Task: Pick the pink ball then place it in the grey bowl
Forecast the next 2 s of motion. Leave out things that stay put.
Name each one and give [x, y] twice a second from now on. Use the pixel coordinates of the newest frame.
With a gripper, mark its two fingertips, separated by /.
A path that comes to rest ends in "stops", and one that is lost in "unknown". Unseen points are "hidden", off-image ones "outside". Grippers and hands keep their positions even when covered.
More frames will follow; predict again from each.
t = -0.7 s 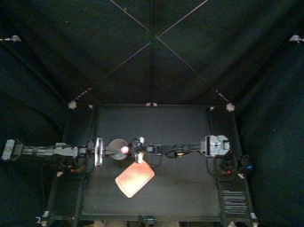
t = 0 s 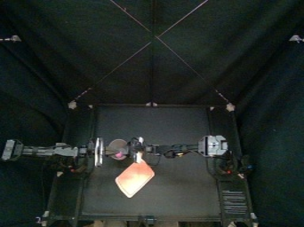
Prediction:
right gripper: [123, 155]/[124, 144] [146, 154]/[146, 144] [168, 154]/[167, 144] [180, 154]/[179, 145] [181, 154]/[180, 145]

